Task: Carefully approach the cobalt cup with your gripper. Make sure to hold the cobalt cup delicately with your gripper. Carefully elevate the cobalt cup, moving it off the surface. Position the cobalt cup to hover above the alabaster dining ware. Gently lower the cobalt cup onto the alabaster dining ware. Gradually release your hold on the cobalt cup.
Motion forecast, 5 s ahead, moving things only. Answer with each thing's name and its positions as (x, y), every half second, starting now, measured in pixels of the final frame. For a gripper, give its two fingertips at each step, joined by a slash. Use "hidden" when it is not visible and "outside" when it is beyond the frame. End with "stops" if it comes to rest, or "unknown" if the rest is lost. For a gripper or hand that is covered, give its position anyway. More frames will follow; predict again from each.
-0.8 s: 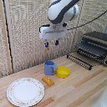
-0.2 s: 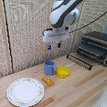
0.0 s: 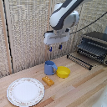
blue cup with handle: (50, 68) (50, 68) (50, 68) (50, 68) (50, 68) (49, 68) (49, 60) (46, 55) (38, 58) (30, 68) (28, 78)
gripper: (60, 49)/(52, 50) (60, 55)/(52, 57) (58, 61)/(50, 63) (58, 65)/(50, 67) (56, 66)/(51, 68) (53, 67)/(53, 67) (54, 61)/(53, 61) (51, 53)/(51, 53) (43, 55)/(42, 55) (34, 65)/(34, 65) (32, 76)/(32, 76)

